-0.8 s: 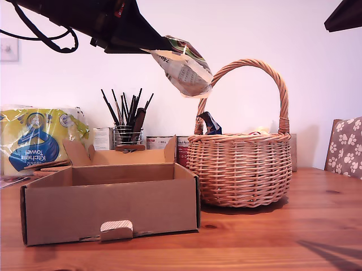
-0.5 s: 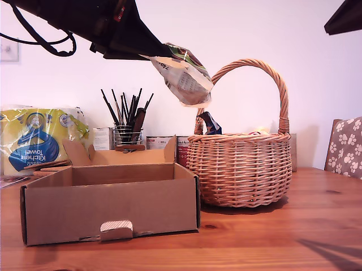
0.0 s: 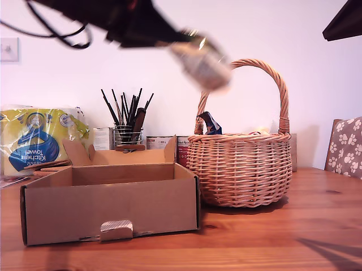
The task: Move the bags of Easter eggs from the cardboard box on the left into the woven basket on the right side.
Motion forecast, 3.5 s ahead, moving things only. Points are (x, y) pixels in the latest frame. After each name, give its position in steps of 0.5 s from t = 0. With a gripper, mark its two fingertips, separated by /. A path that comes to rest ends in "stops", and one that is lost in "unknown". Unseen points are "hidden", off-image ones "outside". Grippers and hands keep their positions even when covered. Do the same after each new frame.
green and brown Easter egg bag: (203, 61) (238, 106) (243, 122) (238, 130) (236, 132) stops
left gripper: (191, 40)/(189, 37) (226, 95)/(224, 91) (236, 113)/(233, 109) (238, 124)/(235, 119) (209, 106)/(208, 101) (173, 80)/(175, 76) (112, 75)/(116, 71) (59, 51)/(63, 46)
right gripper: (327, 40)/(323, 33) (327, 40)/(323, 33) (327, 40)/(323, 33) (327, 40)/(323, 33) (328, 37)/(324, 30) (329, 34)/(325, 27) (332, 19)/(328, 13) (335, 19)/(331, 12)

